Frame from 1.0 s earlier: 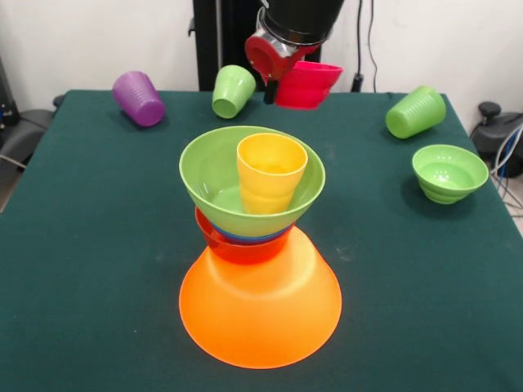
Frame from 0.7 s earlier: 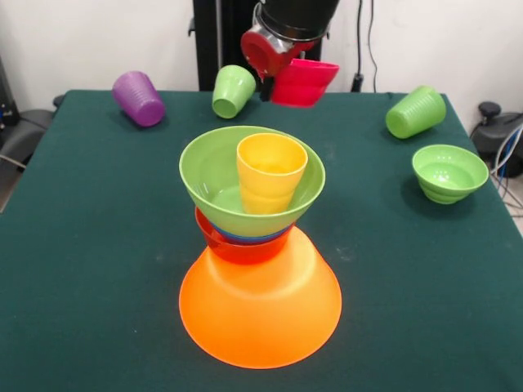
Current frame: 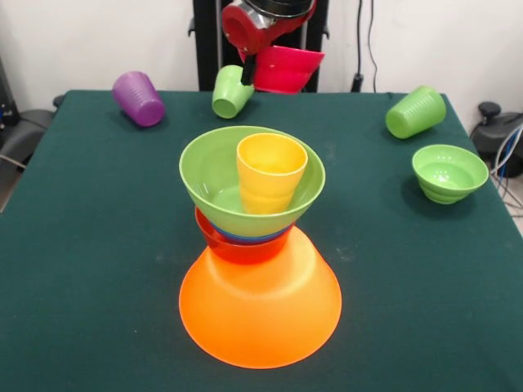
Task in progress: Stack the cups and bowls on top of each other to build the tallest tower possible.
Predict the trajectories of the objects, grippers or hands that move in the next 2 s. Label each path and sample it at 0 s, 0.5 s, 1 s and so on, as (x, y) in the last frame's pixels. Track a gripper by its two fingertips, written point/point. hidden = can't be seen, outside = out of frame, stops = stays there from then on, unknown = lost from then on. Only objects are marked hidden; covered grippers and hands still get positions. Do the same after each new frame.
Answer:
pink bowl: (280, 69) (284, 74) (289, 75) stops
gripper: (253, 78)/(253, 78) (258, 84)/(258, 84) (262, 86)/(262, 86) stops

